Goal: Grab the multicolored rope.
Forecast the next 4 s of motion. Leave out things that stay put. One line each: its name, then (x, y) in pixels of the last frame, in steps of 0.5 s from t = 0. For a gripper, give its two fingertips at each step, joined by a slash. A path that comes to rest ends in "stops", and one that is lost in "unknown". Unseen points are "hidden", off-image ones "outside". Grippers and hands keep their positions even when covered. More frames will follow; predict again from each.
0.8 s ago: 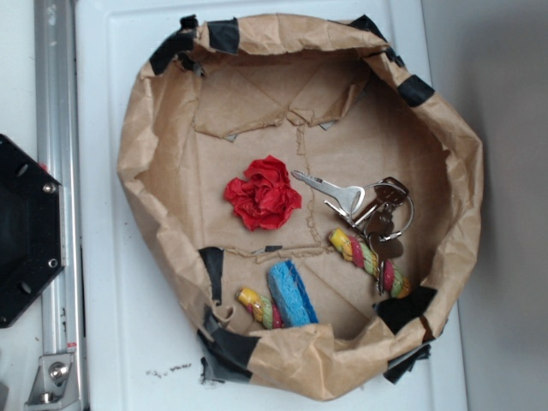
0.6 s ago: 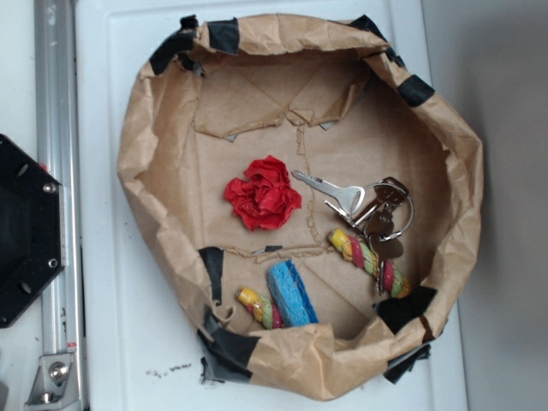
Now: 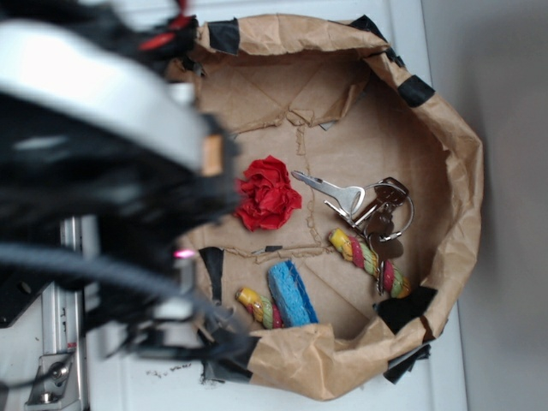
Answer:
multicolored rope: (337, 300) (338, 300) (341, 304) (344, 308) (341, 304) (337, 299) (337, 295) (341, 282) (361, 226)
blue sponge: (293, 298) (293, 298) hidden hidden hidden hidden (263, 306) (275, 300) (339, 261)
bunch of metal keys: (368, 212) (368, 212) hidden hidden hidden (337, 166) (330, 164) (330, 164) hidden
black robot gripper: (181, 96)/(185, 261) (335, 138)/(316, 255) (363, 186)/(338, 281) (390, 234)/(360, 307) (380, 244)/(349, 298) (362, 245)/(337, 279) (357, 247)/(344, 269) (358, 232)/(345, 256) (363, 165)/(355, 192)

